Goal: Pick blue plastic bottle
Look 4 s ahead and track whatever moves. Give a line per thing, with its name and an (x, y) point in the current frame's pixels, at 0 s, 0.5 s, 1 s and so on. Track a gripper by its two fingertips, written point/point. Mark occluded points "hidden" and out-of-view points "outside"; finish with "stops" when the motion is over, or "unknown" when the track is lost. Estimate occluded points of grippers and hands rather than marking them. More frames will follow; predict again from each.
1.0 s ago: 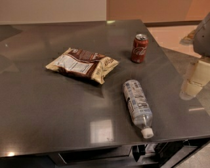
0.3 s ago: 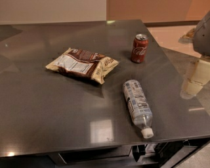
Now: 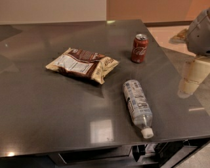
clear plastic bottle with blue label: (138, 106) (138, 106) (138, 106) (138, 106) (138, 106) (139, 106) (140, 106) (138, 88) (133, 65)
robot gripper: (170, 41)/(182, 97) (142, 50)/(170, 99) (122, 59)/(163, 103) (114, 75)/(164, 108) (110, 92)/(166, 111) (117, 103)/(159, 111) (125, 106)/(152, 109) (124, 88)/(150, 93) (119, 66)/(144, 72)

